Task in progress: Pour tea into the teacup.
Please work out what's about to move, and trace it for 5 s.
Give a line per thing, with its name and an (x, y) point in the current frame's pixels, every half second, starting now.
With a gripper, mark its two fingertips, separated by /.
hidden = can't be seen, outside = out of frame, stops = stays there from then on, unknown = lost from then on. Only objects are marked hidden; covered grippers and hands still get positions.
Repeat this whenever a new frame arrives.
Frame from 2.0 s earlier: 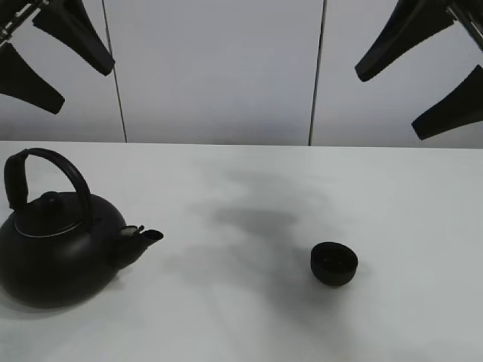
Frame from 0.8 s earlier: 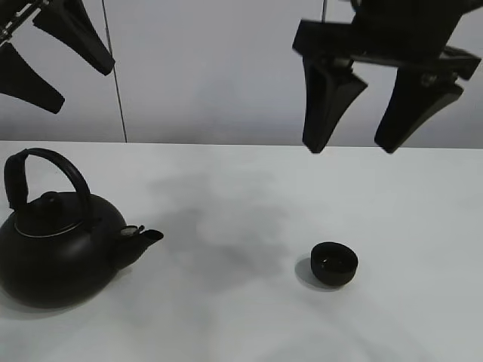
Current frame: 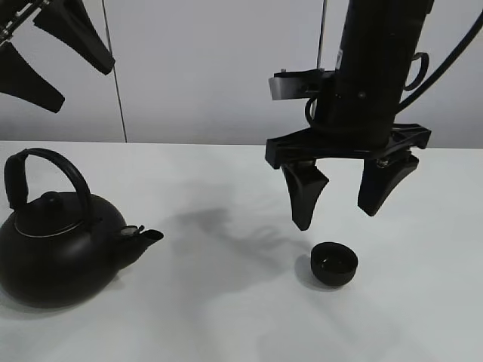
small black teacup: (334, 264) (334, 264) (334, 264) (329, 265) (325, 265) (275, 219) (226, 233) (212, 260) (207, 260) stops
right gripper: (303, 228)/(368, 213) (306, 256)/(370, 235) (308, 278)/(372, 262) (305, 277)/(362, 266) (302, 276)/(352, 269) (252, 229)/(301, 224) (202, 244)/(251, 237) (188, 270)/(238, 266) (177, 269)/(237, 265) (304, 189)/(362, 186) outside

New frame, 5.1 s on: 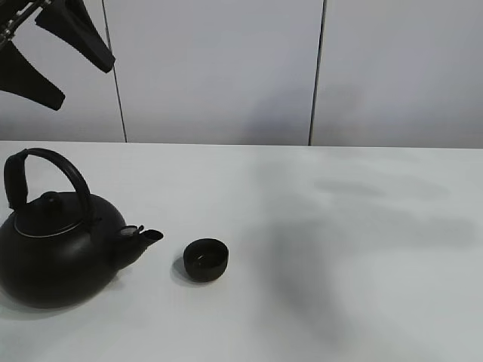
left gripper: (110, 66)/(60, 103) (110, 66)/(60, 103) (110, 66)/(60, 103) (110, 66)/(60, 103) (110, 66)/(60, 103) (110, 65)/(60, 102) (111, 59)/(62, 94) (85, 0)/(37, 2) outside outside outside

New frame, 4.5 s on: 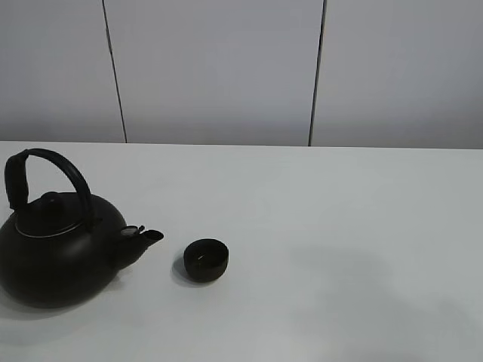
left gripper: outside outside outside outside (6, 159)/(0, 215) (4, 183)/(0, 239) (17, 200)/(0, 254) (21, 189)/(0, 238) (24, 181)/(0, 228) (32, 182)/(6, 223) (40, 189)/(19, 218)

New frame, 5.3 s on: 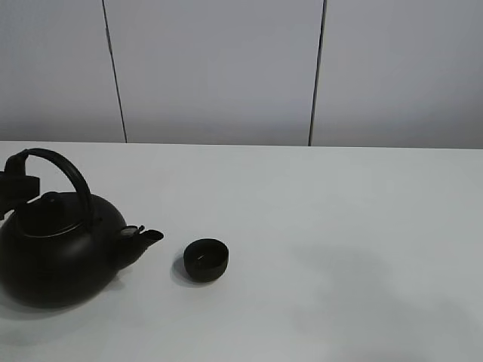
black teapot: (66, 237) (64, 235) (51, 235) (50, 176) (81, 181) (115, 145) (113, 176) (110, 173) (106, 175) (109, 186) (108, 193)
left gripper: (38, 186)/(24, 204) (33, 185)/(23, 198) (23, 183)/(11, 196) (14, 122)/(3, 134) (56, 115)/(46, 127) (88, 87)/(75, 94) (90, 122)/(75, 133) (89, 118)/(75, 135) (88, 119)/(74, 140) (90, 133)/(79, 155) (91, 139)/(80, 164)

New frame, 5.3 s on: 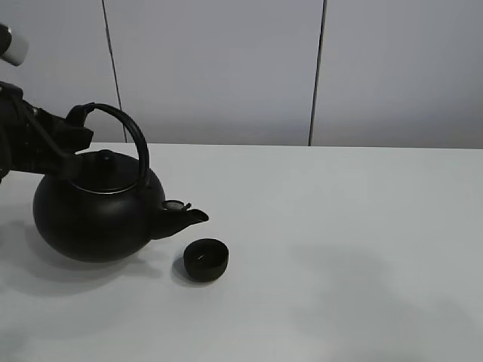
black teapot: (106, 194) (103, 196) (100, 201) (99, 195) (100, 192) (100, 193) (100, 195) (101, 194) (107, 191) (116, 183) (93, 181)
left gripper: (91, 140)/(80, 167) (88, 142)/(77, 168) (86, 146)/(76, 173) (87, 141)/(77, 168) (87, 139)/(78, 167) (88, 140)/(79, 169) (89, 140)/(80, 170) (89, 140)/(79, 169) (89, 139)/(80, 161) (89, 135)/(83, 145) (58, 136)/(51, 145)

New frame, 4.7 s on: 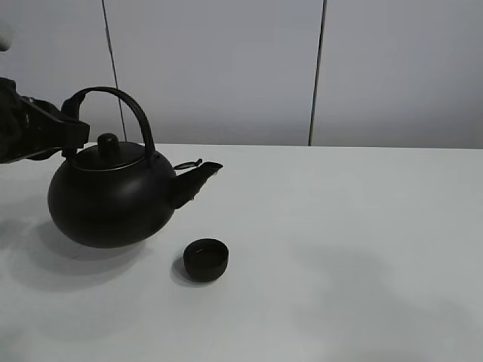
black teapot: (118, 180) (73, 182) (44, 208) (45, 232) (47, 236) stops
left gripper: (88, 134)/(82, 140) (35, 138)/(26, 149) (7, 158)/(3, 171) (12, 183)/(3, 196) (18, 182)/(3, 207) (21, 176)/(1, 214) (22, 175)/(0, 224) (15, 193)/(0, 245) outside outside outside

